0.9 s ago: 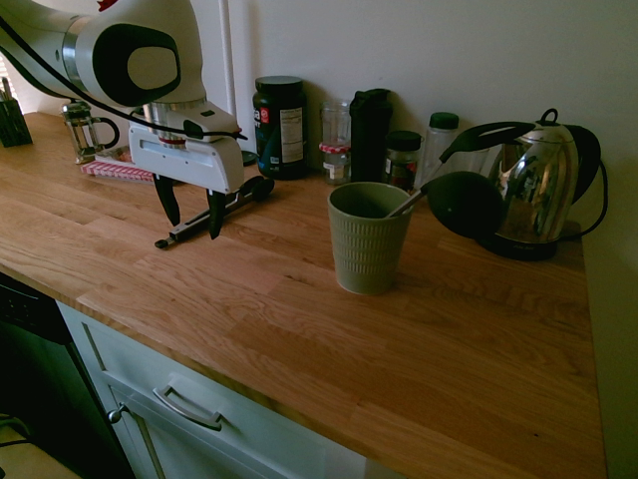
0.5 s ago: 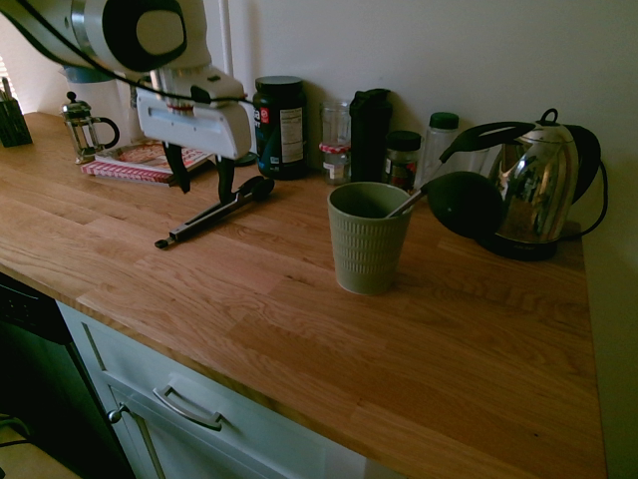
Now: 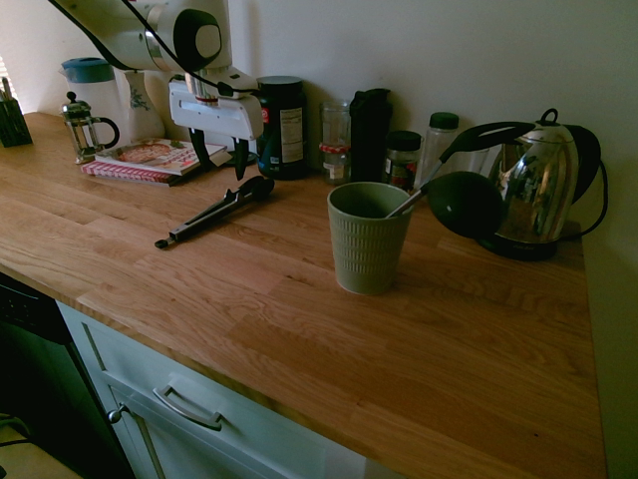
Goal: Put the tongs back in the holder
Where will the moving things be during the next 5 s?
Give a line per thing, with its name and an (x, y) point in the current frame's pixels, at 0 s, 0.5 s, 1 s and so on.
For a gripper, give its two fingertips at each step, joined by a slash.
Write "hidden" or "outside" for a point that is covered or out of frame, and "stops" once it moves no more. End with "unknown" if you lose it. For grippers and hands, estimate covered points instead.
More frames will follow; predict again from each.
black and steel tongs: (219, 209) (219, 209) (219, 209) (218, 209) (220, 175) (222, 138) (234, 101) (308, 54) (376, 55) (398, 107) (400, 145)
robot gripper: (207, 170)/(239, 180) (207, 184)/(236, 194) (213, 192)/(232, 199) (221, 199)/(229, 202) (222, 165)/(229, 168) (223, 127)/(230, 130) (224, 95)/(231, 98) outside (388, 50)/(395, 44) (393, 95)/(401, 90) (381, 126)/(390, 123)

